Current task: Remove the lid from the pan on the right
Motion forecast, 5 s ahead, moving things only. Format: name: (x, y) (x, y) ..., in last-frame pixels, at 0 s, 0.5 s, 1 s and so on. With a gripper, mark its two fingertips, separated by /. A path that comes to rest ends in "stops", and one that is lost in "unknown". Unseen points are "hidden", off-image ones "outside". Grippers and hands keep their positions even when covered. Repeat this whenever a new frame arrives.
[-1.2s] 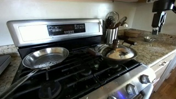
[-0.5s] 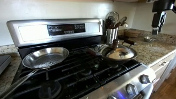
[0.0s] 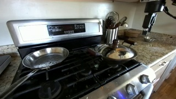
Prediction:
steel lid with wooden knob: (117, 51) (117, 51) (117, 51) (117, 51) (117, 51) (117, 51) (117, 51) (117, 51) (117, 51) (117, 51) (119, 44)
gripper: (148, 32)/(144, 35) (131, 35)/(126, 38) (127, 34)/(122, 37) (125, 36)/(120, 38) (119, 38)/(113, 40) (116, 42)/(110, 43) (120, 41)/(113, 43) (120, 42)/(113, 44) (117, 43)/(111, 45) (115, 44)/(112, 45) (116, 40)/(113, 41)

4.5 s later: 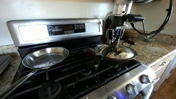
steel lid with wooden knob: (117, 51) (119, 44) (125, 35) (138, 31) (147, 33) (151, 38) (146, 42) (142, 45) (140, 47) (139, 49) (138, 50)
gripper: (115, 44)/(112, 45) (117, 40)/(113, 41) (124, 27)/(121, 28) (138, 24)/(134, 25) (150, 27)/(145, 27) (152, 34)/(148, 34) (147, 39)/(143, 39) (142, 41)/(138, 41) (138, 43)/(134, 43) (140, 42)/(133, 42) (144, 35)/(135, 35)

